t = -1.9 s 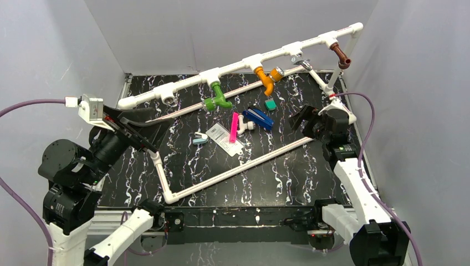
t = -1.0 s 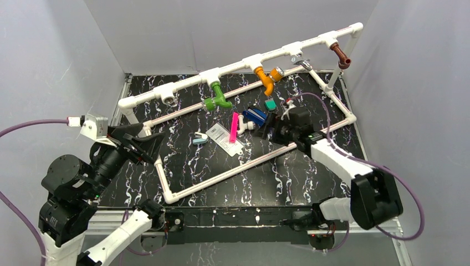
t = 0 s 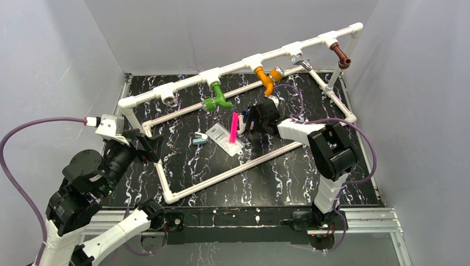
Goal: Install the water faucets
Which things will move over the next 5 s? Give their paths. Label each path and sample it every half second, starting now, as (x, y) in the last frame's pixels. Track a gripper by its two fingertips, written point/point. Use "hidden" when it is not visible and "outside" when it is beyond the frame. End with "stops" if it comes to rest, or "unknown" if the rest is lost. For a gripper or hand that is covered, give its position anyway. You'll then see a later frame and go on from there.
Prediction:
white faucet with chrome knob: (245, 126) (245, 126) (245, 126) (245, 126) (245, 128) (247, 133) (243, 135) (231, 152) (222, 171) (211, 181) (208, 183)
robot's left gripper: (139, 129)/(162, 134) (140, 129)/(163, 134) (138, 131)/(161, 136) (138, 131)/(161, 137) (138, 132)/(161, 137) (140, 132)/(162, 137) (143, 133)/(164, 138) (157, 145)/(175, 150) (176, 170)/(192, 173) (191, 184)/(203, 185) (194, 187)/(203, 189)
robot's right gripper: (247, 125)/(262, 129) (243, 122)/(256, 131) (242, 121)/(251, 133) (248, 120)/(255, 131) (250, 123)/(255, 130) (253, 129)/(260, 135) (246, 125)/(254, 129) (234, 142)/(241, 142) (222, 162)/(229, 159) (208, 174)/(214, 168) (203, 176)/(209, 170)

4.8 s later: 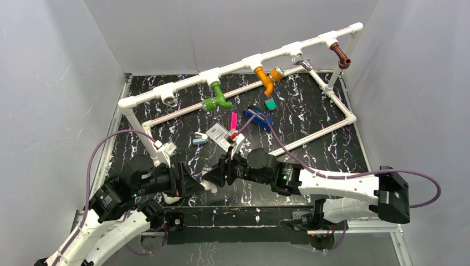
white faucet with chrome knob: (208, 183) (208, 183) (208, 182) (209, 178) (211, 173) (211, 170) (211, 171) (211, 172) (215, 168) (222, 157) (228, 140)
robot's left gripper: (193, 187)/(204, 188) (196, 189)/(202, 190) (198, 190)/(201, 191) (200, 186)/(203, 187) (204, 181)/(205, 183) (205, 180)/(205, 182) (204, 180)/(203, 183) (204, 181)/(203, 184) (200, 171)/(202, 181) (176, 138)/(190, 145) (130, 103)/(153, 103)
robot's right gripper: (203, 175)/(209, 169) (203, 175)/(209, 169) (203, 175)/(210, 169) (207, 177)/(217, 164) (217, 188)/(221, 170) (214, 189)/(215, 172) (213, 185)/(213, 173) (213, 180)/(213, 177) (214, 178)/(215, 175) (225, 165)/(227, 162) (229, 147)/(232, 144)

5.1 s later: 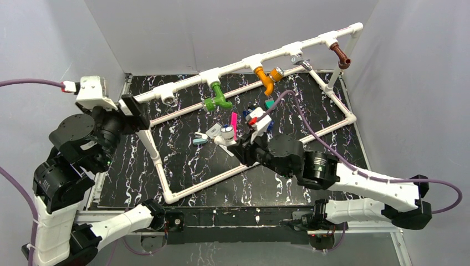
white faucet with chrome knob: (227, 138) (236, 122) (242, 108) (248, 105) (252, 106) (249, 120) (249, 131) (246, 146) (240, 153) (223, 142) (214, 132)
white PVC pipe frame with colored faucets: (239, 112) (239, 112) (240, 112) (246, 110) (251, 109) (252, 115) (251, 118) stops
robot's left gripper: (120, 103)/(144, 102) (90, 105)/(119, 100) (82, 103)/(113, 98) (84, 105)/(115, 99) (97, 105)/(127, 102) (118, 94)/(147, 94) (134, 84)/(161, 85) (131, 78)/(157, 78) (134, 82)/(157, 79) (143, 92)/(164, 88) (141, 91)/(161, 86)
robot's right gripper: (229, 146)/(232, 143) (241, 128)/(245, 126) (245, 113)/(248, 112) (249, 110)/(253, 108) (257, 109)/(261, 107) (251, 125)/(254, 123) (252, 134)/(255, 133) (251, 151)/(253, 149) (244, 160)/(245, 157) (226, 148)/(228, 145) (214, 137)/(218, 133)

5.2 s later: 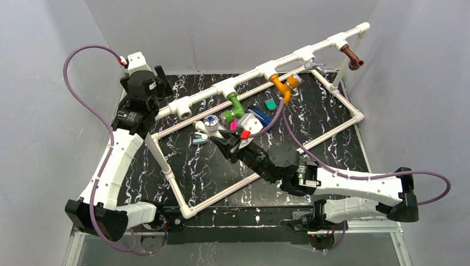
white faucet with chrome knob: (210, 129) (198, 135) (190, 138) (189, 136) (193, 129) (190, 127) (187, 126) (185, 125) (187, 123) (191, 123) (193, 122)
robot's right gripper: (211, 135)/(215, 132) (201, 144)/(204, 140) (195, 142)/(199, 139) (194, 141)/(198, 137) (198, 134)/(202, 131) (196, 132)/(199, 129) (193, 132)/(196, 129) (190, 132)/(194, 129) stops

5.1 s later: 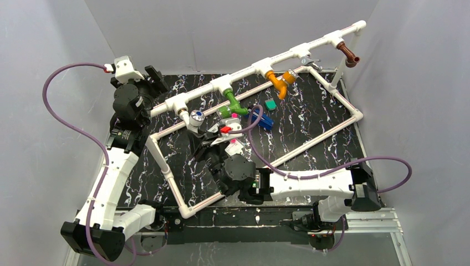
robot's right gripper: (189, 129)/(194, 128) (188, 128)/(192, 128) (186, 127)/(188, 128) (184, 127)/(185, 129) (183, 127)/(185, 130) (182, 126)/(186, 134) (180, 130)/(186, 136) (193, 136)/(200, 138) (203, 153)/(215, 139) (205, 151)/(213, 127) (197, 147)/(198, 129)

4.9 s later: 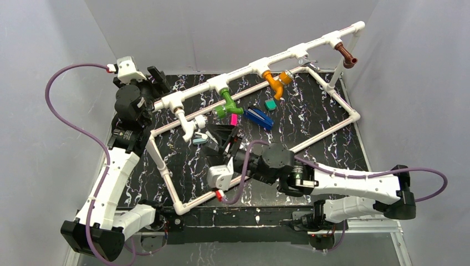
white faucet with chrome knob: (190, 124) (190, 124) (190, 124) (189, 124) (188, 123) (187, 123) (185, 124) (183, 126) stops
robot's right gripper: (200, 147)/(204, 125) (193, 141)/(189, 129) (188, 131)/(184, 123) (185, 127)/(184, 124) (183, 126)/(183, 122) (181, 124)/(184, 118) (180, 124)/(187, 119) (181, 124)/(189, 122) (181, 121)/(184, 125) (181, 121)/(182, 125) (185, 115)/(187, 126)

